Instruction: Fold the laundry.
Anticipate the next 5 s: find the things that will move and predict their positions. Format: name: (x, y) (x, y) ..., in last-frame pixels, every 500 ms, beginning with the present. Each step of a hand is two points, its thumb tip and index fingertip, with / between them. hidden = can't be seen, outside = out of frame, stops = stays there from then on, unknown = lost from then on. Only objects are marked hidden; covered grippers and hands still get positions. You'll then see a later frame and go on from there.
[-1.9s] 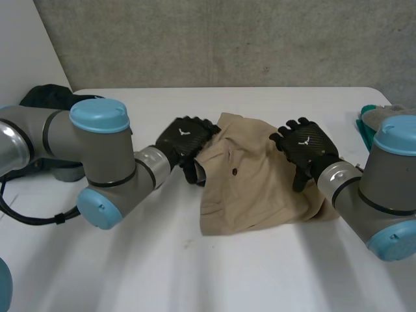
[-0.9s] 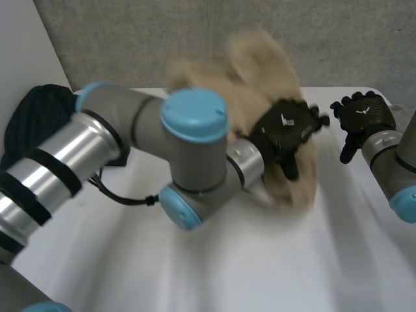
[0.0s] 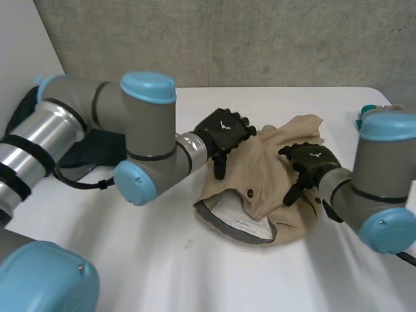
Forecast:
tan shorts: (259, 181) (259, 156) (266, 168) (260, 158) (253, 149) (246, 140) (232, 161) (227, 166) (225, 166) (224, 166) (216, 149)
left black-gloved robot hand: (220, 177)/(254, 133) (222, 151)/(248, 114) (199, 150)/(222, 94) (207, 147)/(234, 95) (216, 143)/(246, 96) (224, 140)/(258, 96) (212, 175)/(244, 117) (182, 215)/(201, 162) (165, 185)/(179, 146) (152, 135)/(163, 111) (149, 146)/(159, 126)
right black-gloved robot hand: (287, 203)/(280, 153) (283, 113)/(271, 86) (323, 160)/(307, 126) (308, 137)/(292, 108) (293, 115)/(278, 90) (278, 92)/(263, 72) (298, 126)/(286, 76) (274, 201)/(279, 148) (278, 186)/(277, 148) (293, 146)/(280, 125) (287, 153)/(270, 133)

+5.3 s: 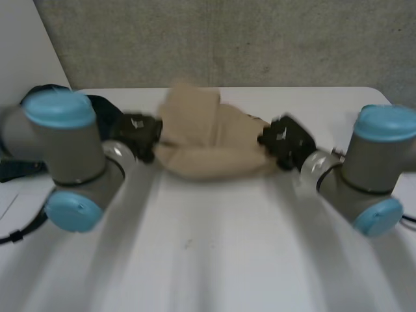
tan shorts: (209, 136) (216, 150) (219, 154) (217, 147) (211, 129) (214, 122) (213, 86) (213, 108) (222, 192) (227, 193) (229, 194)
left black-gloved robot hand: (150, 161)/(159, 142) (142, 200)/(156, 174) (141, 209)/(157, 180) (149, 180)/(162, 155) (138, 120)/(146, 101) (132, 68)/(138, 52) (127, 63)/(134, 48) (122, 136)/(132, 123) (127, 261)/(140, 248) (121, 233)/(134, 217) (152, 226)/(177, 186)
right black-gloved robot hand: (281, 164)/(263, 142) (297, 199)/(278, 176) (300, 207)/(281, 180) (289, 180)/(272, 153) (310, 124)/(297, 103) (319, 79)/(308, 60) (299, 74)/(288, 51) (302, 133)/(287, 112) (318, 239)/(296, 223) (330, 198)/(312, 154) (322, 202)/(304, 150)

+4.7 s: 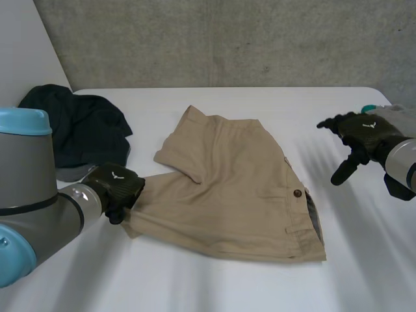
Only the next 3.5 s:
left black-gloved robot hand: (118, 221)/(131, 204) (168, 232)/(196, 184) (190, 250)/(216, 205) (174, 252)/(197, 207) (168, 251)/(192, 205) (166, 246)/(189, 200) (164, 241)/(188, 195) (158, 242)/(183, 195)
right black-gloved robot hand: (335, 182)/(318, 126) (315, 208)/(299, 158) (307, 206)/(293, 155) (305, 181)/(296, 131) (294, 180)/(278, 135) (281, 171)/(268, 125) (294, 132)/(290, 94) (294, 134)/(290, 99)

